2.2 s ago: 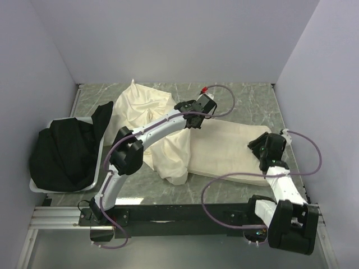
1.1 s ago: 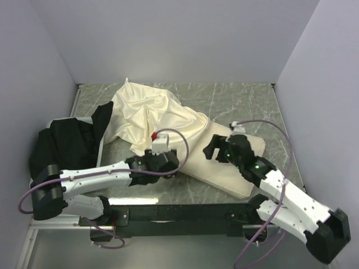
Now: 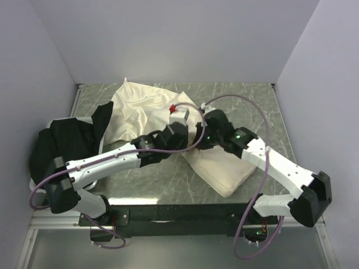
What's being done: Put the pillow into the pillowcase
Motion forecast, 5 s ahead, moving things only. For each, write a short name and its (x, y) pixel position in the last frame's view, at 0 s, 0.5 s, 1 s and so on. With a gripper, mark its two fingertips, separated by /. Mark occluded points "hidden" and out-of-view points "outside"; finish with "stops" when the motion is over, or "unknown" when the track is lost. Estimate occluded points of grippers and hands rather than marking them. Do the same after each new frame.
beige pillow: (208, 150) (195, 145) (201, 143) (206, 145) (211, 138) (204, 144) (196, 151) (196, 151) (196, 151) (195, 149) (196, 145)
cream satin pillowcase: (150, 114) (160, 107) (162, 112) (164, 111) (167, 108) (165, 116) (164, 123) (164, 123) (164, 123) (166, 122) (165, 118)
robot's left gripper: (188, 141)/(188, 141) (192, 115)/(209, 120) (157, 146)/(164, 146) (157, 129)/(173, 128) (188, 135)/(188, 135) (193, 134)/(193, 134) (185, 126)/(185, 126) (184, 128)/(184, 128) (184, 129)/(185, 129) (188, 135)/(195, 136) (159, 145)/(175, 145)
robot's right gripper: (193, 145)/(193, 145) (196, 124)/(196, 124) (201, 127)/(201, 127) (203, 122)/(203, 122) (205, 113)/(205, 113) (211, 116)/(212, 118) (229, 112)/(240, 124) (220, 150)/(233, 159) (219, 170)/(230, 183) (214, 169)/(220, 176) (218, 161)/(218, 161)

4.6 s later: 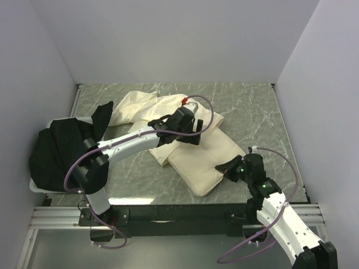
beige pillow: (195, 148) (196, 144) (198, 142) (200, 140) (194, 142) (192, 141) (192, 141) (191, 140) (196, 121) (199, 127) (190, 130)
cream satin pillowcase: (166, 121) (165, 117) (166, 117) (169, 121) (169, 128) (167, 132) (167, 132) (168, 132) (180, 114) (188, 121) (181, 126)
robot's left gripper: (183, 135)/(199, 139) (152, 157)/(167, 157) (163, 156)/(163, 156) (208, 165)/(208, 165) (183, 163)/(199, 172) (205, 115)/(223, 120) (201, 123)/(214, 129) (212, 128)/(212, 128) (237, 118)/(237, 118) (248, 132)/(248, 132) (234, 132)/(234, 132)
robot's right gripper: (217, 168)/(217, 168) (218, 160)/(218, 160) (218, 158)/(218, 158) (221, 150)/(221, 151) (216, 161)/(217, 161) (216, 158)/(226, 168) (221, 157)/(229, 166) (221, 157)/(221, 157) (223, 132)/(223, 132) (225, 125)/(225, 125) (218, 140)/(218, 140)

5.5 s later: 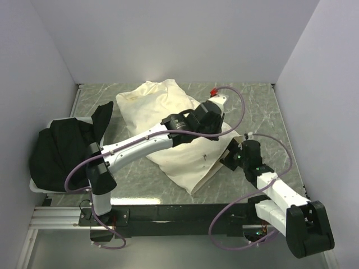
cream satin pillowcase: (173, 132) (173, 132) (168, 131) (164, 129) (159, 128) (153, 129) (152, 129) (151, 127) (151, 127) (156, 120) (177, 97)
robot's left gripper: (219, 132)/(221, 133) (196, 156)/(208, 159) (156, 183)/(168, 180) (168, 187)/(172, 186) (170, 185)/(170, 185) (159, 180)/(159, 180) (155, 168)/(155, 168) (155, 166)/(155, 166) (155, 164)/(155, 164) (153, 155)/(153, 155) (126, 74)/(126, 74)
robot's right gripper: (210, 151)/(219, 159) (208, 156)/(209, 157) (196, 156)/(196, 156) (189, 158)/(190, 158) (179, 150)/(179, 151) (179, 153)/(188, 158) (221, 145)/(229, 153) (215, 140)/(223, 145) (208, 129)/(216, 133) (211, 125)/(211, 125) (256, 52)/(256, 52)

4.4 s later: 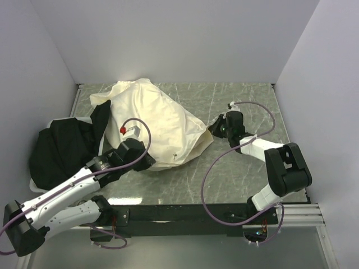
cream satin pillowcase: (151, 125) (174, 98) (183, 104) (189, 93) (168, 61) (173, 86) (183, 136) (179, 133) (169, 117) (173, 127) (181, 142)
robot's left gripper: (154, 160)/(154, 160) (136, 89)/(136, 89) (109, 50)/(109, 50) (118, 24)/(118, 24) outside (110, 82)/(110, 82) (124, 119)/(124, 119) (148, 134)/(148, 134) (155, 118)/(155, 118) (182, 183)/(182, 183) (190, 222)/(190, 222)
robot's right gripper: (209, 128)/(209, 128) (245, 67)/(245, 67) (268, 21)/(268, 21) (276, 5)/(276, 5) outside (261, 77)/(261, 77) (256, 107)/(256, 107) (234, 108)/(234, 108) (212, 93)/(212, 93) (252, 131)/(252, 131) (258, 161)/(261, 166)

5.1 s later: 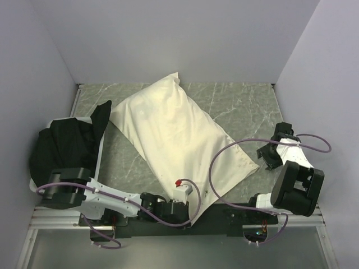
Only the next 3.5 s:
robot's left gripper: (189, 224)/(190, 225) (182, 204)/(197, 206) (160, 144)/(173, 140) (183, 130)/(194, 128) (188, 133)/(201, 131) (174, 127)/(192, 124) (142, 148)/(159, 143) (140, 152)/(157, 148)
robot's right gripper: (260, 159)/(267, 169) (240, 139)/(254, 151) (198, 118)/(215, 121) (219, 122)/(220, 122) (219, 120)/(230, 124) (215, 128)/(231, 133) (221, 140)/(237, 144) (222, 141)/(238, 146)

